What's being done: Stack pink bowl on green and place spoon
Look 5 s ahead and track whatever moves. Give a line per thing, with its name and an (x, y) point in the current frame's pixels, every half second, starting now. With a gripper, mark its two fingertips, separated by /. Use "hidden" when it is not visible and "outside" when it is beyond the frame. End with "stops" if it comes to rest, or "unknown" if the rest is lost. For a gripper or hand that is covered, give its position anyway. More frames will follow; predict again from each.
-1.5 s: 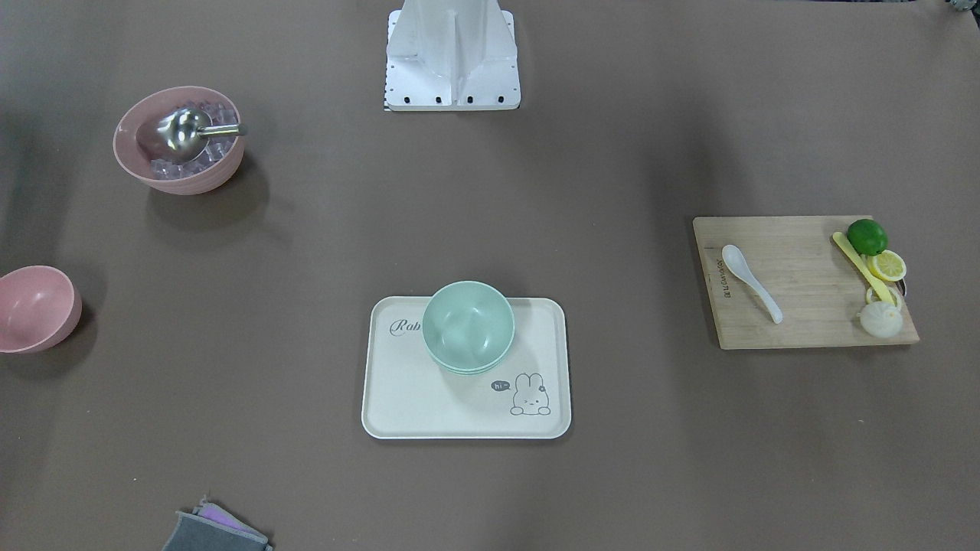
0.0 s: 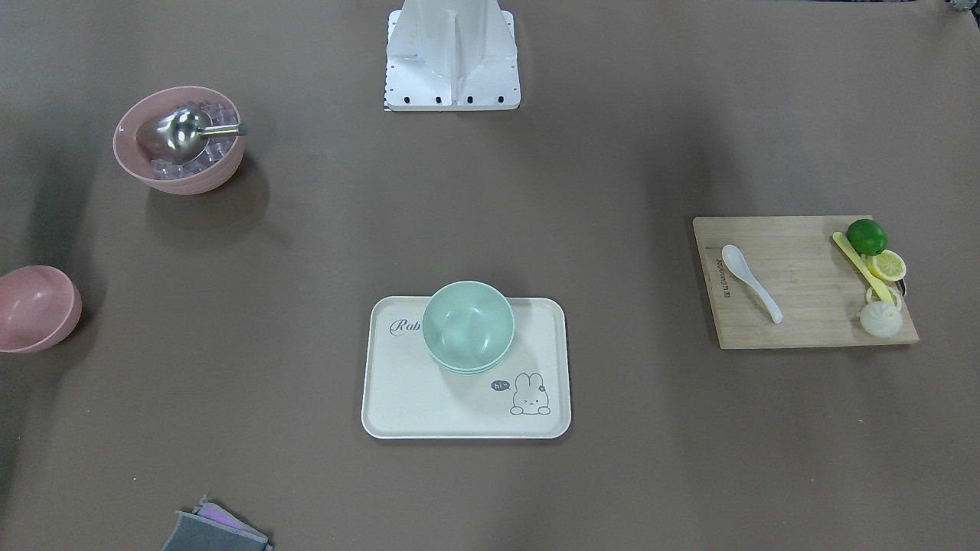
small pink bowl: (34, 309) (39, 308) (45, 308) (172, 319) (325, 333) (382, 323) (430, 312) (468, 304) (467, 309) (465, 314) (464, 318)
robot's left gripper: outside outside outside outside outside/(932, 219) (895, 248)/(843, 251) (862, 248)/(812, 253) (810, 244)/(764, 254) (779, 275)/(735, 286) (779, 287)/(743, 298) (764, 293)/(756, 295)
robot's right gripper: outside (19, 318)/outside (11, 323)/outside (57, 346)/(54, 346) (284, 334)/(281, 333) (402, 307)/(399, 307) (427, 301)/(425, 301) (428, 300)/(426, 299) (438, 301)/(411, 297) (399, 298)/(342, 290) (276, 299)/(222, 293)

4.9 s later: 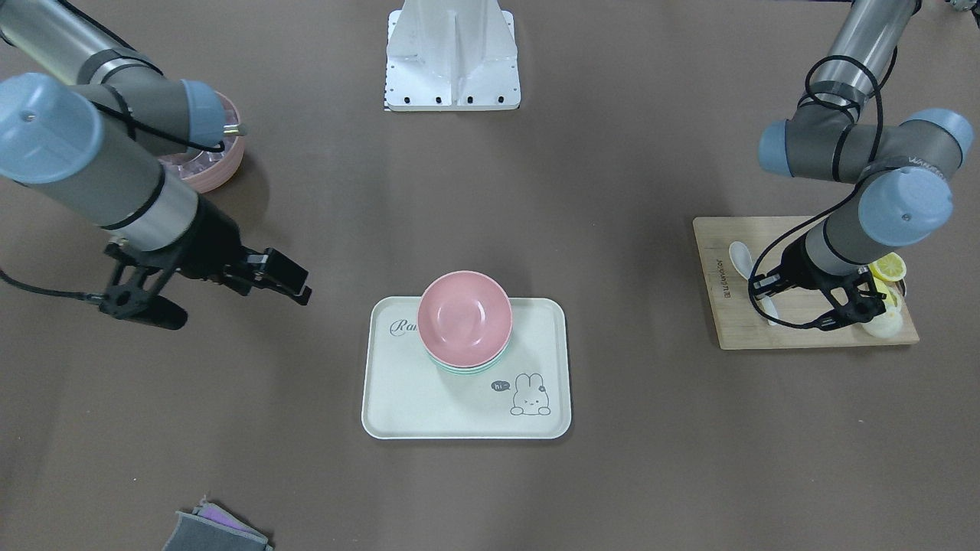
white spoon: (753, 280) (703, 283) (653, 286) (568, 298) (502, 314) (493, 329) (483, 344) stops
robot's left gripper: (765, 292)/(755, 296) (762, 292)/(754, 295) (700, 299)/(691, 302) (569, 311)/(559, 314) (504, 331)/(493, 333) (499, 335)/(482, 339) (569, 314)/(514, 326) (802, 261)/(736, 256) outside/(944, 201) outside/(964, 190) outside
robot's right gripper: (307, 298)/(252, 290) (202, 308)/(147, 303) (99, 317)/(43, 315) outside outside outside outside outside outside outside outside

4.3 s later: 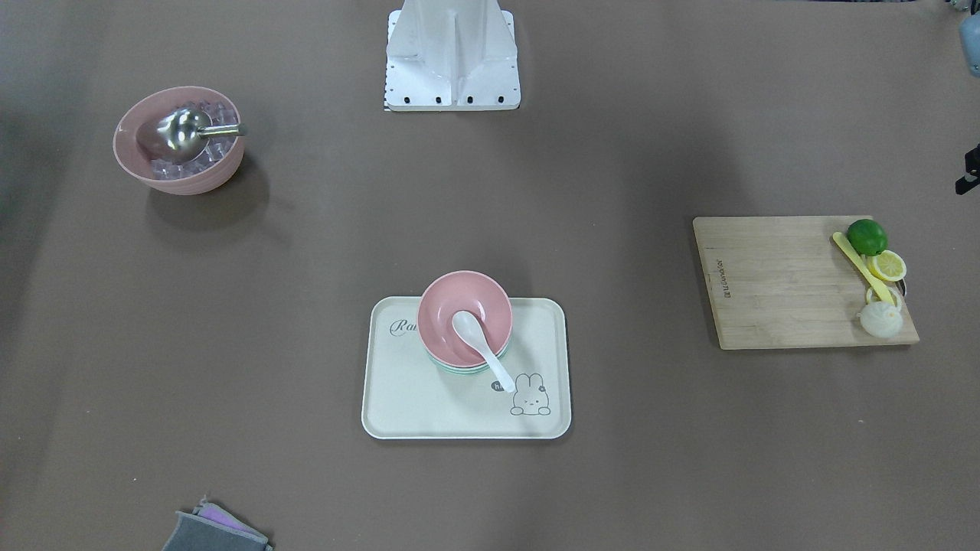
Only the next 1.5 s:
robot's left gripper: outside/(960, 191) outside outside outside

